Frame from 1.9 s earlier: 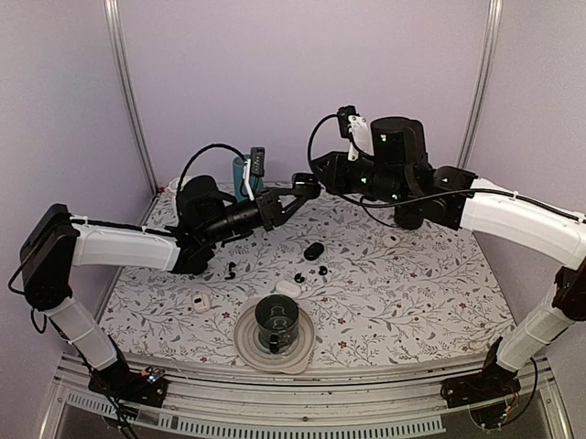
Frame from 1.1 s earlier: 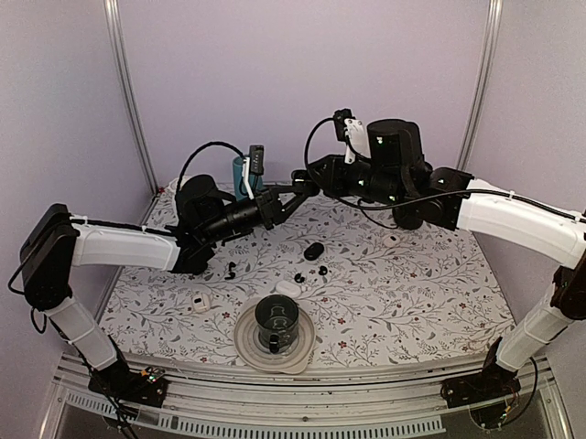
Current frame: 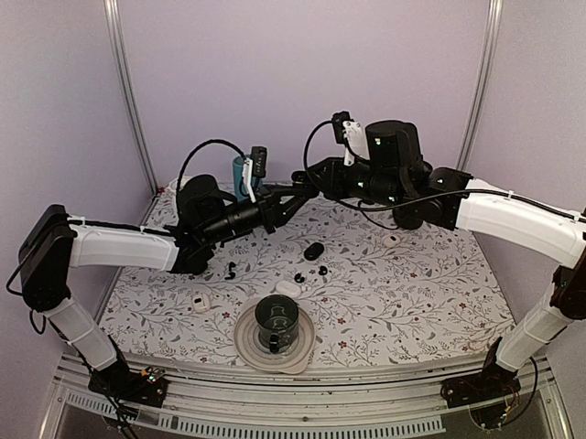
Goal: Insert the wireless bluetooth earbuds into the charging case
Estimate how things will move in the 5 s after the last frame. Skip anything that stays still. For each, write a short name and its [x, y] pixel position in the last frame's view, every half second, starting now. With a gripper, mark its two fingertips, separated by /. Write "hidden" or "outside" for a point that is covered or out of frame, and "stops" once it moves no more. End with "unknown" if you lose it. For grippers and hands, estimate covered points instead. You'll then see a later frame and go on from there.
black earbud charging case: [306, 184] [304, 182] [303, 181] [302, 180] [301, 178] [300, 177] [295, 176] [294, 176] [303, 189] [309, 190] [309, 192]
robot's left gripper: [304, 190]/[308, 192] [303, 188]/[306, 191] [302, 187]/[306, 190] [301, 186]/[305, 189] [299, 184]/[303, 187] [299, 183]/[303, 185] [294, 182]/[298, 184] [293, 183]/[297, 187] [300, 197]/[300, 202] [307, 197]/[307, 202] [308, 199]/[308, 203]
robot's right gripper: [309, 173]/[314, 172] [308, 171]/[313, 170] [306, 171]/[311, 170] [306, 170]/[311, 170] [305, 169]/[310, 168] [303, 172]/[310, 171] [297, 182]/[313, 181] [322, 158]/[340, 160] [313, 174]/[318, 175] [312, 180]/[308, 180] [317, 185]/[314, 185]

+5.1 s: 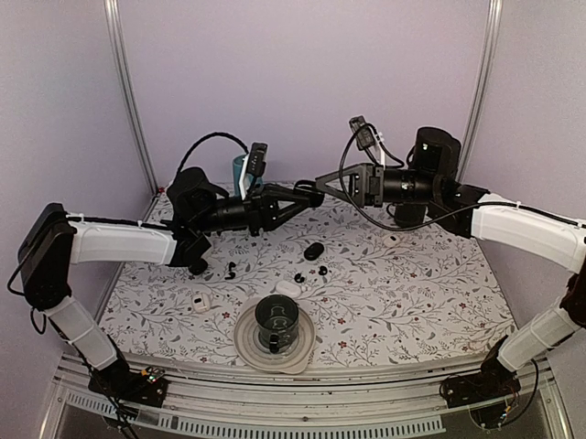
black earbud charging case: [309, 193] [311, 188] [313, 187] [320, 193] [351, 213] [397, 235] [418, 246] stops
robot's left gripper: [308, 197]/[308, 201] [311, 194]/[311, 196] [313, 192]/[312, 193] [312, 192]/[313, 196] [291, 187]/[300, 197] [268, 184]/[281, 195] [259, 191]/[274, 201] [256, 195]/[271, 205] [251, 202]/[267, 211] [249, 201]/[266, 211] [242, 205]/[261, 216]
robot's right gripper: [317, 185]/[317, 184] [318, 185]/[319, 185] [318, 185]/[320, 185] [320, 193]/[321, 194] [361, 209]/[364, 210] [410, 226]/[412, 229] [422, 241]/[425, 245] [417, 237]/[425, 247] [414, 232]/[434, 251] [392, 215]/[418, 228] [353, 194]/[381, 199]

